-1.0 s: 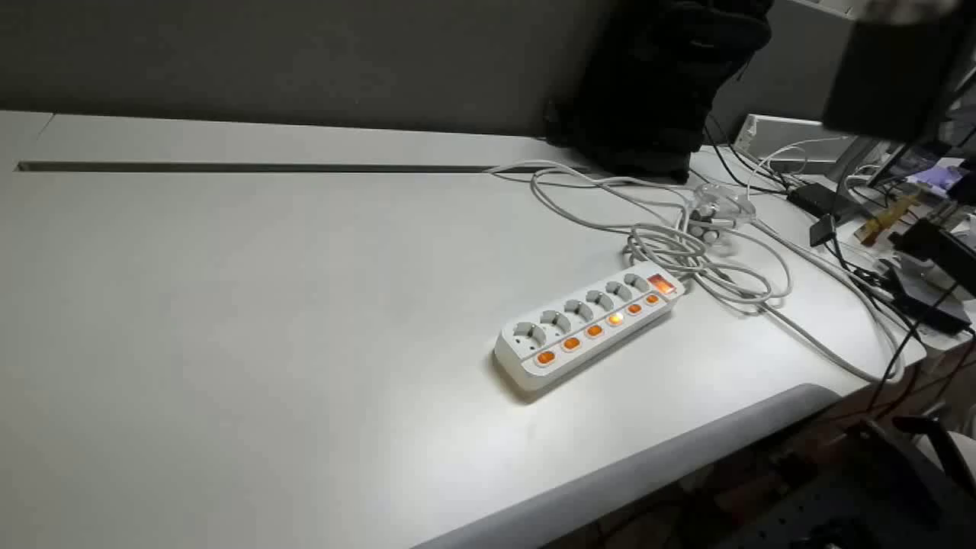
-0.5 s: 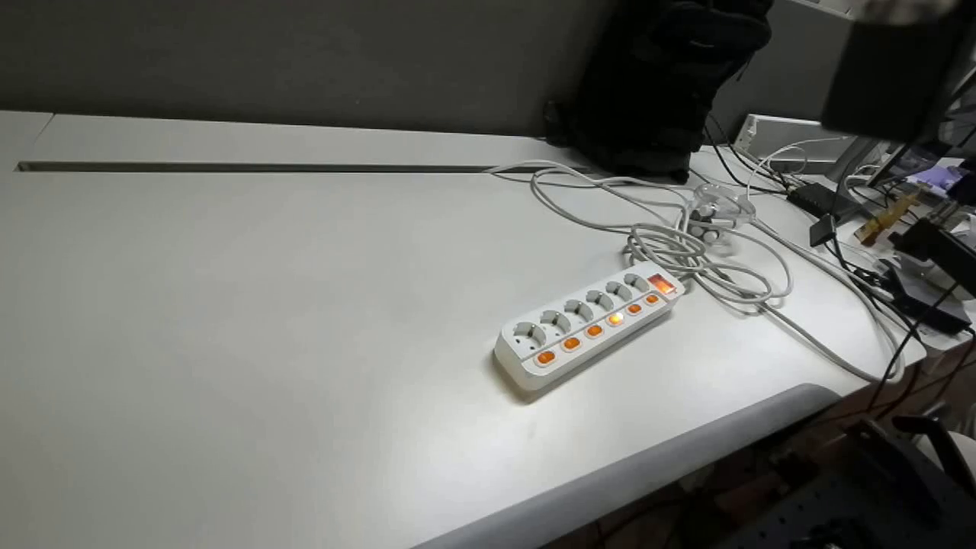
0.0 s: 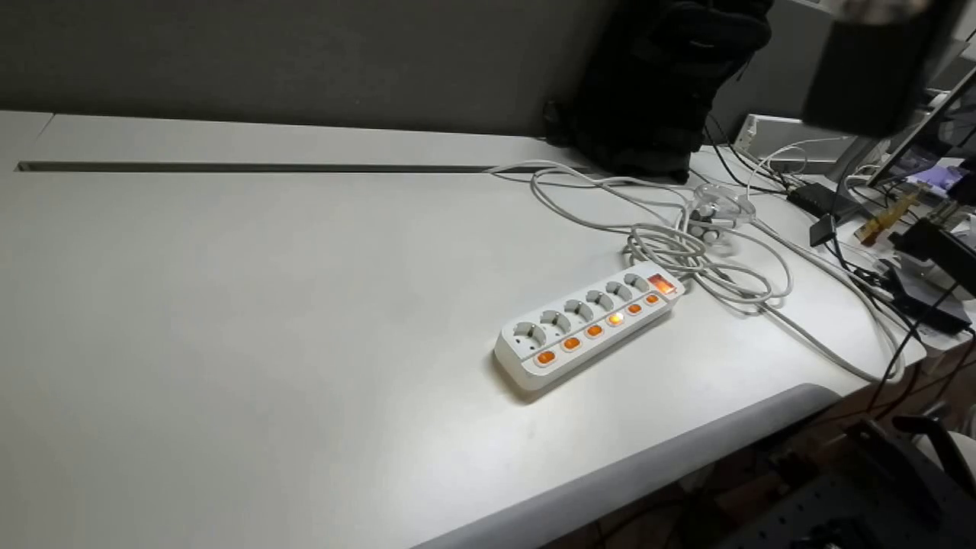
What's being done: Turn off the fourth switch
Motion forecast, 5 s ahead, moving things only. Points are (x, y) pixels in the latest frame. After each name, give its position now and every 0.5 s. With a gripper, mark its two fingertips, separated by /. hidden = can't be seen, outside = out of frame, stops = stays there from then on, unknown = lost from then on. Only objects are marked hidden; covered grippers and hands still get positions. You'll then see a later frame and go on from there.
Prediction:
black robot gripper: (849, 128)/(974, 116) (707, 148)/(851, 132) (687, 184)/(795, 174) (680, 216)/(771, 205) (673, 248)/(747, 236) (664, 280)/(709, 272) (646, 303)/(663, 302) (632, 313)/(641, 314) (629, 315)/(638, 316) stops

